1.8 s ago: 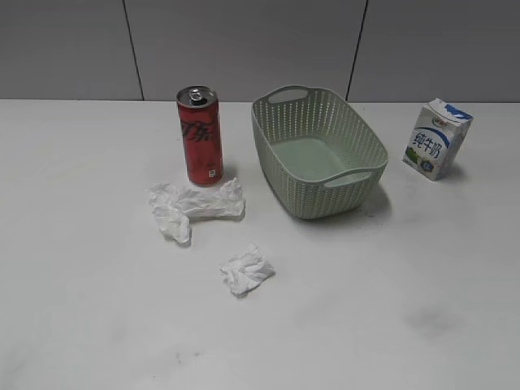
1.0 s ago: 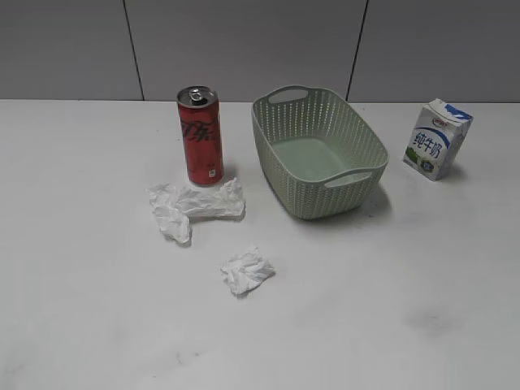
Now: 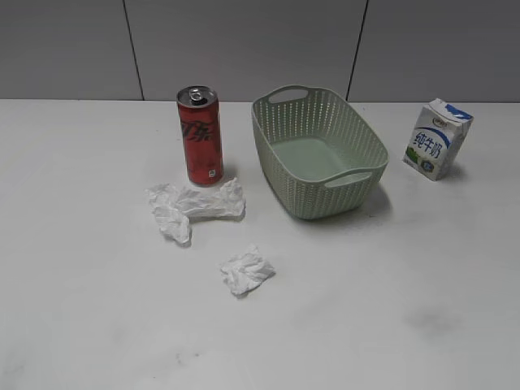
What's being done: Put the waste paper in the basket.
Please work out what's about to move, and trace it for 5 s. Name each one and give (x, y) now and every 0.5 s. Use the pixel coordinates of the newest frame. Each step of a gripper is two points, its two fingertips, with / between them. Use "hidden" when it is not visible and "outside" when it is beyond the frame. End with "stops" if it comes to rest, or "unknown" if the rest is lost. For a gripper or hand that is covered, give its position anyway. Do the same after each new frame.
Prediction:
small crumpled white tissue: (247, 271) (247, 271) (247, 271) (247, 271) (247, 271) (247, 271) hidden hidden hidden (347, 94) (323, 161)
robot's left gripper: outside outside outside (145, 188)/(173, 232) (236, 230)/(260, 267) (237, 256)/(260, 292) (242, 270)/(252, 286) (244, 258)/(245, 259) (317, 85)/(318, 85) (332, 112)/(344, 124) (310, 77)/(345, 112)

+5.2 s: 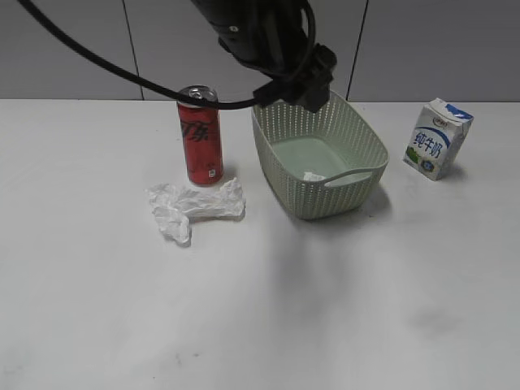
crumpled white tissue: (170, 213) (170, 213) (170, 213) hidden hidden (141, 215) (161, 101) (264, 35) (306, 89) (303, 148) (303, 148)
robot's left gripper: (285, 70)/(320, 106) (137, 104)/(177, 129) (132, 184)/(167, 209) (158, 206)/(183, 235) (166, 223)/(179, 238) (134, 241)/(135, 243) (154, 118)/(156, 119) (274, 12)/(276, 13) (303, 80)/(311, 87) (280, 64)/(318, 93) (167, 97)/(217, 114)

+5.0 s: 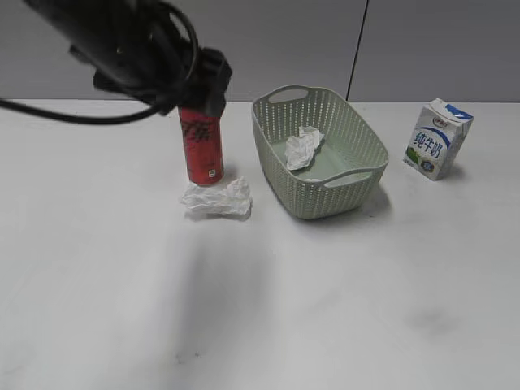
long crumpled white tissue: (217, 199) (217, 199) (208, 194) (199, 189) (191, 184) (256, 47) (300, 101) (304, 167) stops
robot's left gripper: (167, 97)/(217, 114) (185, 192)/(229, 196) (190, 194)/(229, 199) (198, 206)/(209, 207) (183, 183)/(185, 183) (233, 3)/(236, 4) (309, 59)/(316, 63) (279, 65)/(322, 86) (159, 2)/(205, 22) outside/(36, 52) outside

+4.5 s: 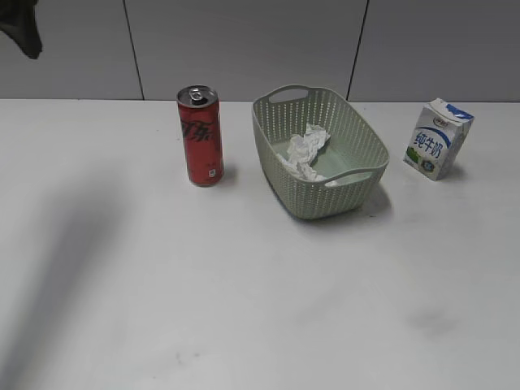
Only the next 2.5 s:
robot's left gripper: outside/(32, 53) outside outside outside stops

